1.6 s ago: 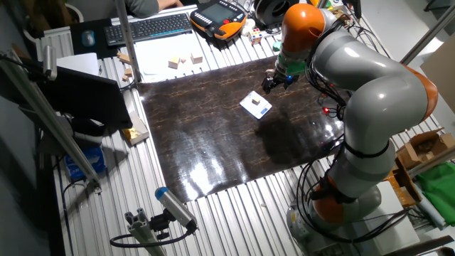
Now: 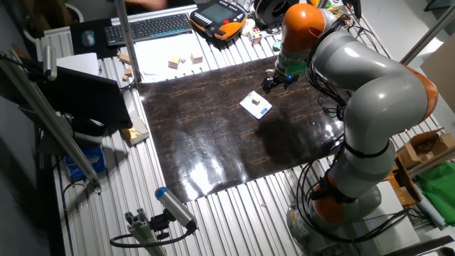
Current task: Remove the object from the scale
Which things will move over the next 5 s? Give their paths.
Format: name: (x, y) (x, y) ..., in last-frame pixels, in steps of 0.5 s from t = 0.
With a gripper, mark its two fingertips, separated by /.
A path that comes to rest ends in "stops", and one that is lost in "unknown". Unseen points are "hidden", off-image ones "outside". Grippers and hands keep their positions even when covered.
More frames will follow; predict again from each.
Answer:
black two-finger gripper: (268, 91)/(286, 87) (268, 91)/(286, 87) (268, 91)/(286, 87) (269, 93)/(282, 89) (272, 93)/(280, 89) (274, 93)/(278, 89) (274, 94)/(278, 89) (273, 94)/(277, 89) (266, 92)/(273, 88) (258, 93)/(268, 89) (254, 97)/(264, 93)

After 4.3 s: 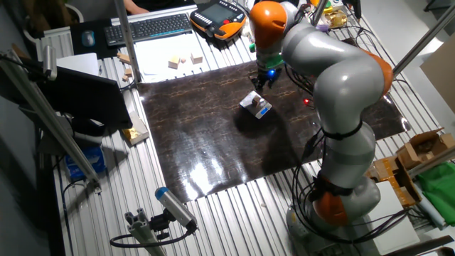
small wooden block: (256, 100) (256, 100) (256, 100) (256, 100) (254, 101) (248, 107) (242, 113) stops
black two-finger gripper: (259, 91)/(270, 87) (255, 95)/(265, 91) (253, 100)/(262, 96) (254, 102)/(259, 99) (252, 103)/(257, 100) (246, 108)/(251, 106) (240, 114)/(245, 112) (236, 116)/(245, 113) (237, 113)/(249, 110) (247, 103)/(258, 100) (256, 96)/(265, 93)

